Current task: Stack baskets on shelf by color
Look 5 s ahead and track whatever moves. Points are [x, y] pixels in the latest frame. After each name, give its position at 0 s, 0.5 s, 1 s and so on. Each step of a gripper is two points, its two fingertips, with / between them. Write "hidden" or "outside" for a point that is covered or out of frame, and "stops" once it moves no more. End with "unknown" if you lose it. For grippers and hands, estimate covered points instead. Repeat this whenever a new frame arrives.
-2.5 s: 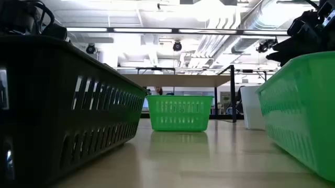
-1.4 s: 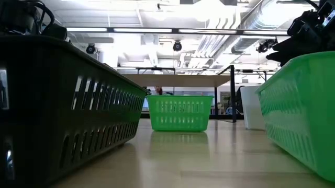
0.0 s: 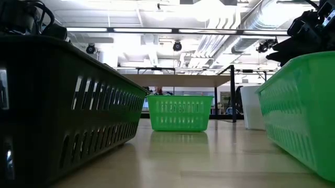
small green slotted basket: [180, 113] [180, 113] [180, 113] [180, 113] [180, 113] [180, 113] [180, 113] [180, 113] [180, 113] [180, 111] [174, 69]
robot's right gripper: [272, 52]/[268, 58] [272, 52]/[268, 58] [269, 29]/[265, 37] [262, 0]/[259, 8] outside/[228, 2] [196, 16]/[196, 23] [177, 29]/[176, 40] [187, 77]/[183, 84] [191, 106]/[187, 109] [192, 108]/[192, 108] [185, 50]/[185, 50]

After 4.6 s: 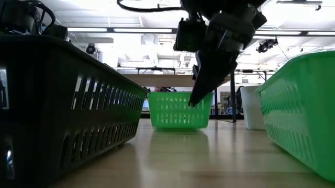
small green slotted basket: [180, 110] [172, 58] [170, 9] [179, 18] [181, 30] [171, 49] [168, 62] [169, 65] stops
robot's left gripper: [94, 66]/[95, 62] [94, 66]/[95, 62] [94, 66]/[95, 62] [94, 66]/[95, 62] [94, 67]/[95, 62] [94, 67]/[95, 63] [94, 67]/[95, 63] [94, 68]/[95, 63] [95, 65]/[96, 59] [95, 42]/[95, 35] [94, 24]/[94, 18]
robot's right gripper: [192, 104]/[192, 104] [182, 36]/[182, 36] outside [183, 12]/[183, 12] [185, 26]/[185, 26] [175, 43]/[175, 43] [173, 60]/[173, 60] [175, 62]/[175, 62] [175, 62]/[174, 61] [174, 59]/[175, 58] [174, 42]/[175, 43]

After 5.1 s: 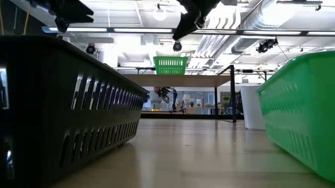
white bin with handle cutouts: hidden hidden hidden hidden hidden hidden hidden hidden hidden [111, 19] [127, 25]
robot's left gripper: [95, 21]/[95, 15] [91, 17]/[90, 9] [76, 14]/[70, 2] [47, 14]/outside [40, 38]/[31, 25] [31, 78]/[14, 72] [23, 110]/[7, 113] [20, 102]/[18, 102] [62, 32]/[62, 32] [117, 10]/[117, 10] [125, 30]/[125, 30]
robot's right gripper: [173, 39]/[175, 40] [174, 34]/[176, 34] [174, 33]/[177, 34] [174, 33]/[177, 34] [174, 33]/[177, 35] [177, 36]/[179, 37] [178, 37]/[180, 37] [180, 37]/[182, 38] [186, 23]/[189, 25] [193, 8]/[196, 12] [195, 9]/[198, 13]

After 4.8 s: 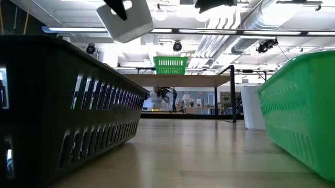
white bin with handle cutouts: [126, 18] [128, 36] [129, 51] [130, 52] [131, 59] stops
robot's left gripper: [126, 21]/[126, 21] [126, 40]/[126, 40] [127, 53]/[127, 53] [127, 53]/[127, 53] [128, 62]/[128, 62] [128, 62]/[128, 62] [129, 62]/[128, 62] [127, 52]/[126, 51] [133, 24]/[134, 22] [134, 21]/[135, 19] [134, 21]/[135, 19]
robot's right gripper: [195, 9]/[198, 13] [196, 10]/[199, 14] [208, 23]/[211, 25] [208, 24]/[211, 27] [207, 24]/[211, 27] [207, 24]/[211, 27] [207, 24]/[211, 27] [212, 27]/[215, 29] [236, 44]/[238, 44] [258, 70]/[260, 71] [262, 78]/[269, 79]

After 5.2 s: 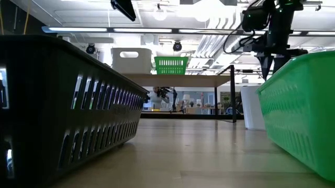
small black slotted basket: hidden hidden hidden hidden hidden hidden [212, 43] [209, 51] [207, 62] [208, 65] [208, 66]
robot's right gripper: [265, 79]/[273, 80] [273, 93]/[282, 93] [279, 106]/[289, 107] [285, 111]/[286, 111] [282, 83]/[283, 83] [262, 37]/[262, 37] [230, 34]/[230, 34] [222, 51]/[222, 51] [220, 62]/[220, 62] [220, 66]/[220, 66] [219, 66]/[222, 66]

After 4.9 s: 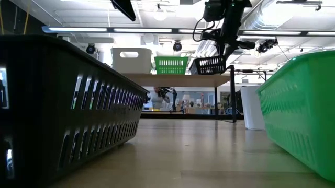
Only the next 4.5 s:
robot's left gripper: [134, 21]/[134, 19] [134, 21]/[134, 19] [127, 23]/[126, 20] [101, 10]/[97, 4] outside outside outside outside [17, 49]/[26, 35] [14, 98]/[28, 96]
robot's right gripper: [219, 66]/[221, 66] [219, 63]/[222, 63] [228, 47]/[231, 47] [237, 33]/[240, 33] [251, 30]/[254, 31] [252, 28]/[255, 29] [249, 27]/[252, 29] stops

